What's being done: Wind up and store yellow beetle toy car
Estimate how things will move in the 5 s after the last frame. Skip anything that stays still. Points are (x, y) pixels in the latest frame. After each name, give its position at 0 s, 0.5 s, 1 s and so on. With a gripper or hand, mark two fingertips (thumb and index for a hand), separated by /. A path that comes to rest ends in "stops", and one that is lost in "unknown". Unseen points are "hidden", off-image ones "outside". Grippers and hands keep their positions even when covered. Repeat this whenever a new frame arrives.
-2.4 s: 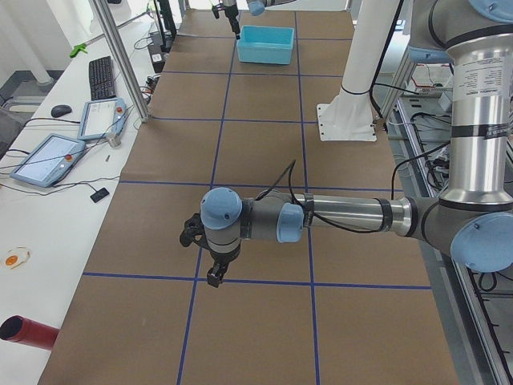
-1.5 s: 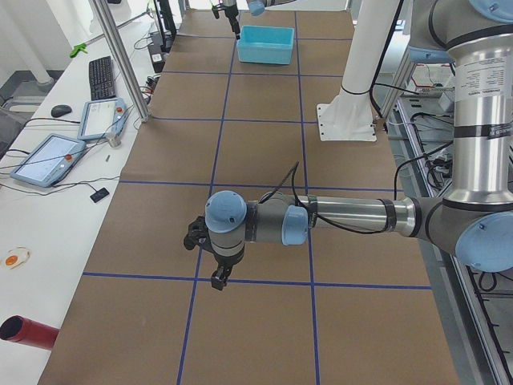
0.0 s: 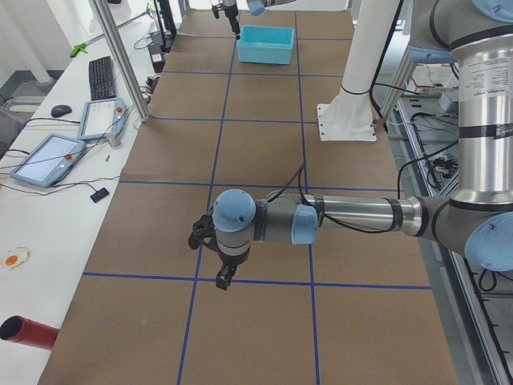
robot's left gripper: (227, 283)/(240, 255) (221, 278)/(236, 251) (215, 252)/(233, 228) (221, 211)/(242, 195) (230, 188)/(253, 178) (252, 182)/(275, 175) (254, 179)/(278, 176) (254, 185)/(277, 185) (252, 191)/(275, 193) (260, 190)/(282, 192) (265, 194)/(287, 195)

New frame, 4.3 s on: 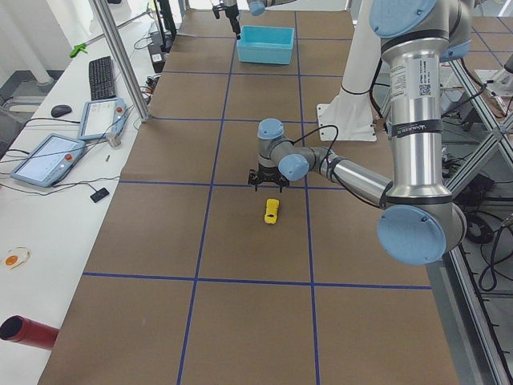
robot's left gripper: (257, 190)/(279, 192) (264, 191)/(286, 193) (265, 198)/(287, 199) (263, 200)/(285, 202) (261, 201)/(282, 203) (261, 204)/(282, 206) (261, 203)/(282, 205) (262, 202)/(283, 204) (263, 202)/(283, 204) (265, 204)/(282, 205) (269, 204)/(280, 205)

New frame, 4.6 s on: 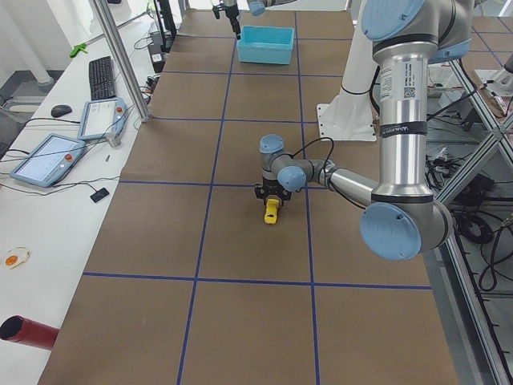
robot's left gripper: (266, 204)/(281, 206) (269, 204)/(281, 205) (268, 198)/(280, 199) (268, 195)/(279, 197) (268, 194)/(280, 196) (269, 195)/(280, 196) (269, 195)/(280, 196) (268, 198)/(280, 199) (269, 199)/(280, 200) (269, 201)/(281, 201) (269, 204)/(281, 205)

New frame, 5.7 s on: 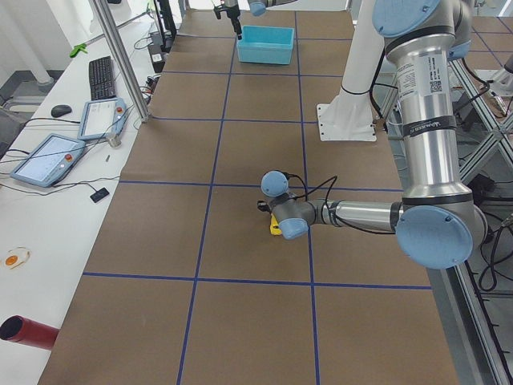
yellow beetle toy car: (276, 222) (276, 227) (276, 232) (276, 237) (276, 242) (276, 232) (276, 201) (276, 170) (276, 138) (276, 126) (276, 126)
robot's left gripper: (271, 212)/(283, 213) (272, 219)/(284, 219) (270, 222)/(282, 223) (270, 229)/(282, 230) (270, 233)/(282, 233) (268, 236)/(283, 236) (265, 237)/(288, 237) (265, 236)/(288, 236) (263, 231)/(285, 228) (257, 232)/(277, 222) (249, 242)/(267, 226)

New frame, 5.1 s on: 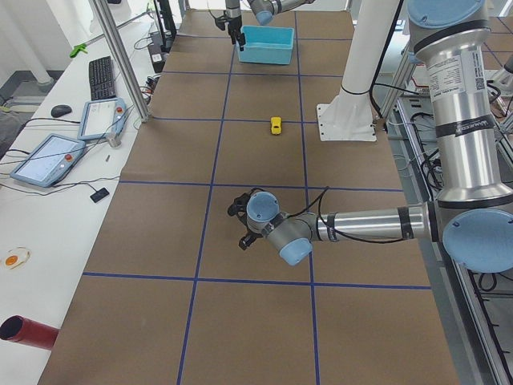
person's hand: outside outside outside (27, 100)/(30, 106) (29, 104)/(31, 111) (31, 108)/(31, 115) stops
robot's left gripper: (248, 244)/(265, 227) (244, 259)/(257, 238) (245, 268)/(253, 243) (244, 267)/(252, 240) (244, 276)/(253, 248) (245, 287)/(253, 257) (245, 294)/(252, 264) (243, 295)/(250, 264) (243, 293)/(250, 262) (245, 292)/(252, 262) (252, 295)/(258, 264)
robot's right gripper: (241, 52)/(234, 46) (247, 70)/(236, 63) (261, 80)/(248, 74) (280, 92)/(265, 86) (289, 104)/(272, 100) (285, 114)/(267, 110) (283, 120)/(265, 117) (281, 124)/(264, 121) (280, 125)/(264, 122) (278, 126)/(265, 124) (278, 126)/(269, 125)

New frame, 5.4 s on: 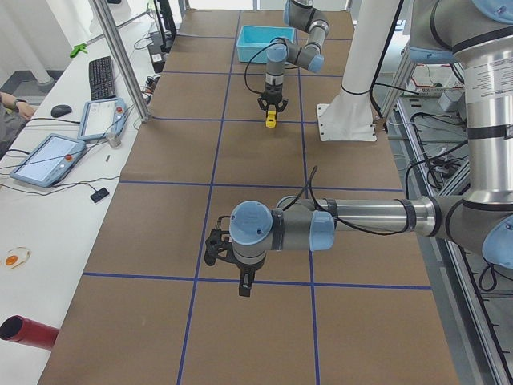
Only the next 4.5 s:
yellow beetle toy car: (271, 119) (261, 91) (252, 63) (258, 38) (262, 35) (264, 39) (267, 42) (267, 44) stops
robot's left gripper: (246, 288)/(251, 258) (219, 290)/(226, 260) (216, 291)/(223, 260) (216, 290)/(223, 259) (218, 286)/(224, 256) (219, 288)/(225, 259) (223, 289)/(229, 260) stops
robot's right gripper: (275, 119)/(267, 118) (270, 97)/(263, 96) (256, 66)/(249, 65) (260, 39)/(253, 38) (268, 34)/(261, 34) (268, 42)/(261, 42) (271, 46)/(265, 47) (274, 46)/(262, 47) (273, 43)/(259, 44) (261, 28)/(248, 25)

